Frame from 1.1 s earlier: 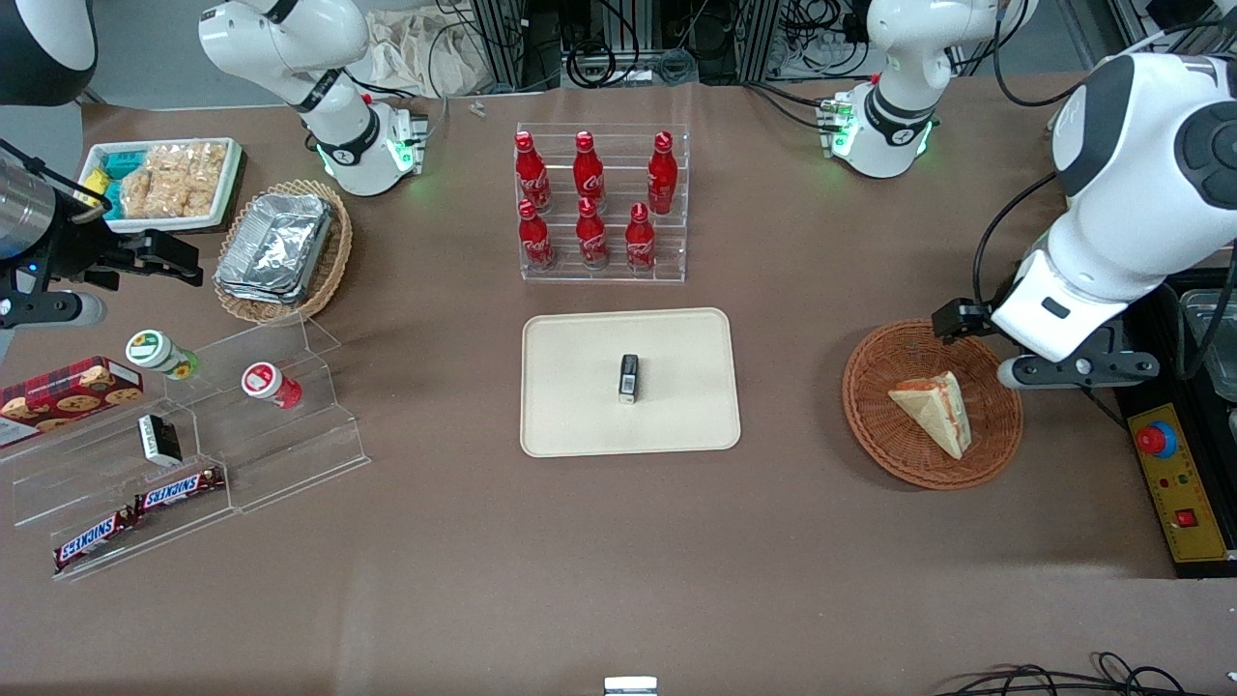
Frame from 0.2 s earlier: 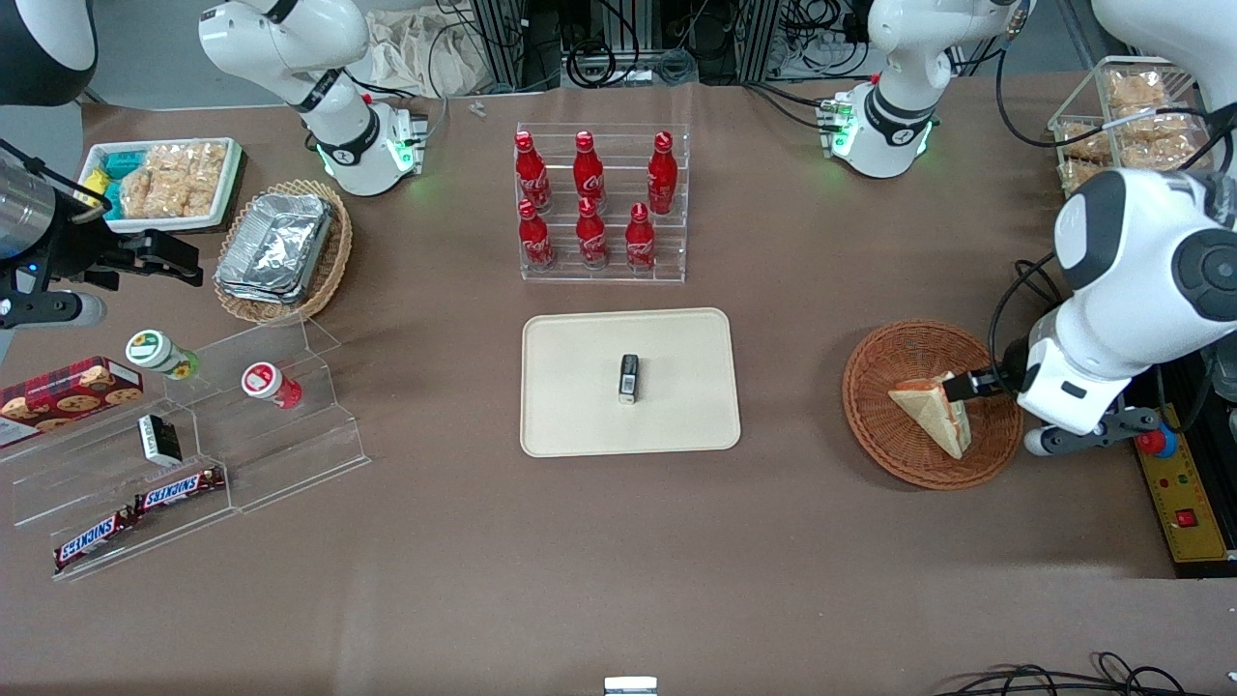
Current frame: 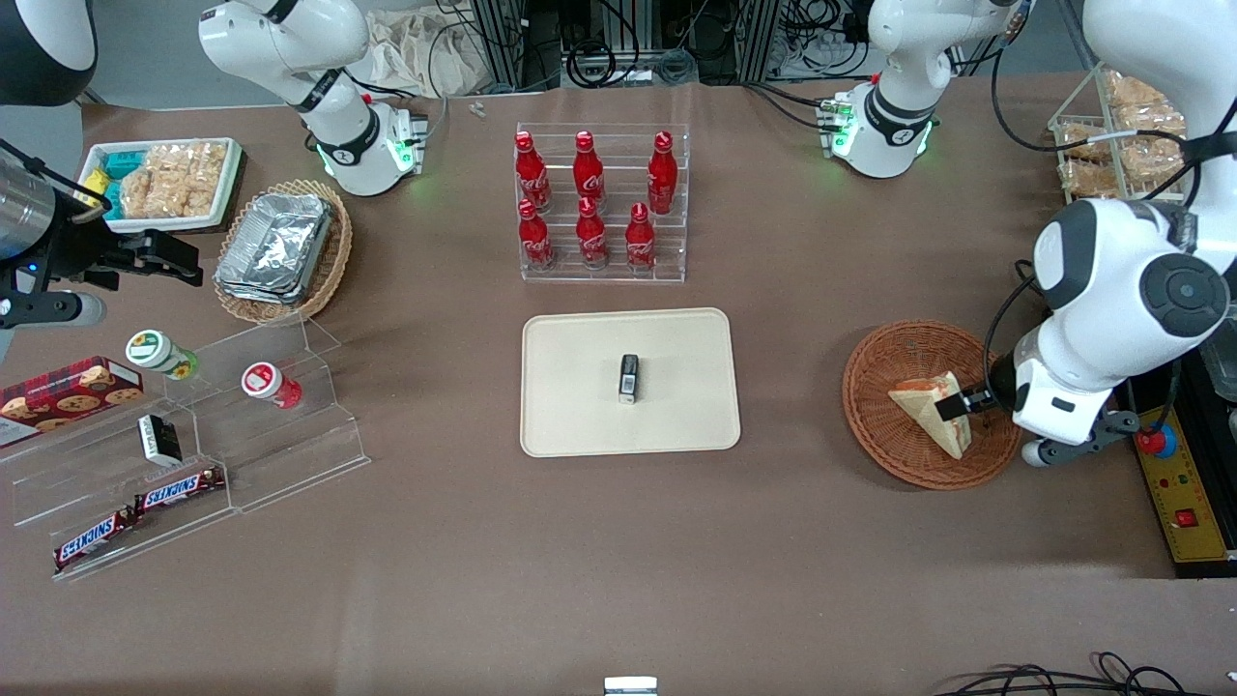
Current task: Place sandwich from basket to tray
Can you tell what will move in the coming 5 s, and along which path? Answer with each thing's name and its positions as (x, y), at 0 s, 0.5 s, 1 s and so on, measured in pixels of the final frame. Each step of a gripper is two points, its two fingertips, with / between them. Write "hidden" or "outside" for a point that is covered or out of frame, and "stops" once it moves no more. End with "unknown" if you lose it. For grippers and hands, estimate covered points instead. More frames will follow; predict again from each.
triangular sandwich: (934, 410) (934, 410) (934, 410) (934, 410) (934, 410) (934, 410) (933, 411) (932, 415) (879, 404) (819, 391) (759, 377)
gripper: (948, 421)/(1002, 400) (938, 438)/(978, 402) (936, 447)/(969, 408) (930, 449)/(962, 409) (927, 442)/(960, 404) (943, 447)/(977, 408) (934, 436)/(968, 397) (926, 434)/(953, 403) (957, 428)/(969, 415) (928, 384)/(939, 376) (771, 374)/(783, 369)

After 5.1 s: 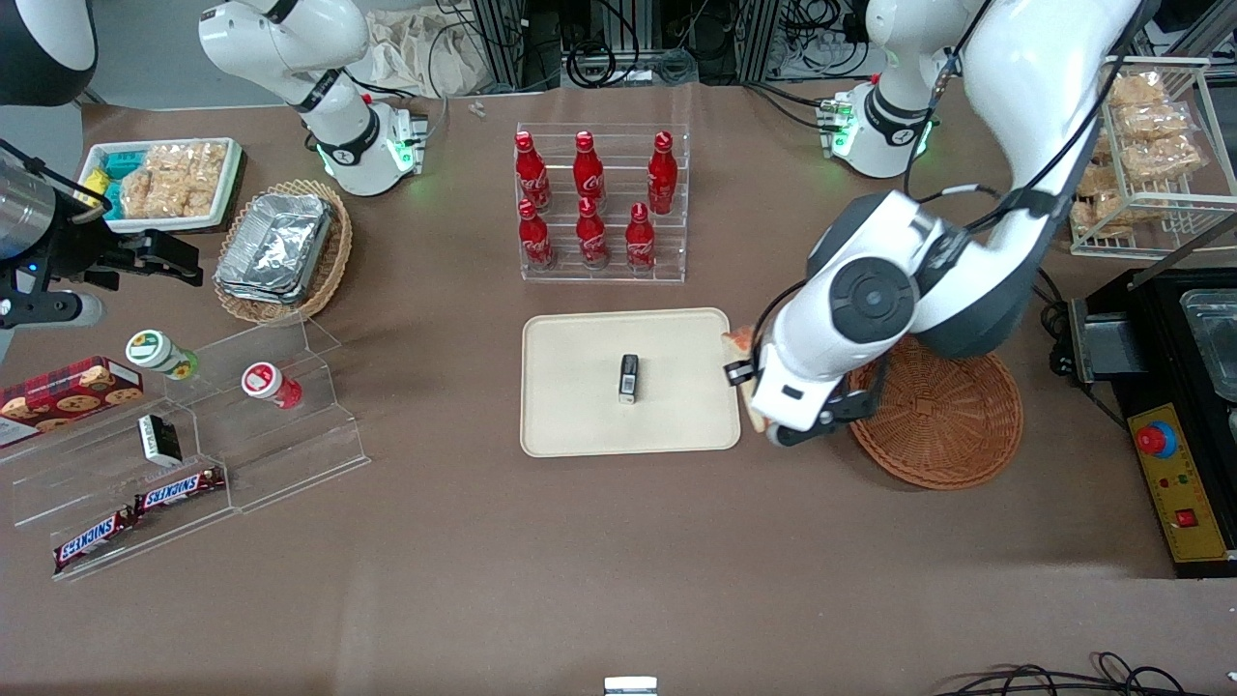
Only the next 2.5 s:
triangular sandwich: (748, 375) hidden hidden hidden (709, 383) (709, 383)
gripper: (752, 380)/(764, 375) (704, 384)/(714, 382) (701, 376)/(712, 374) (705, 396)/(754, 385) (851, 357)/(923, 341) (1028, 310)/(1111, 313)

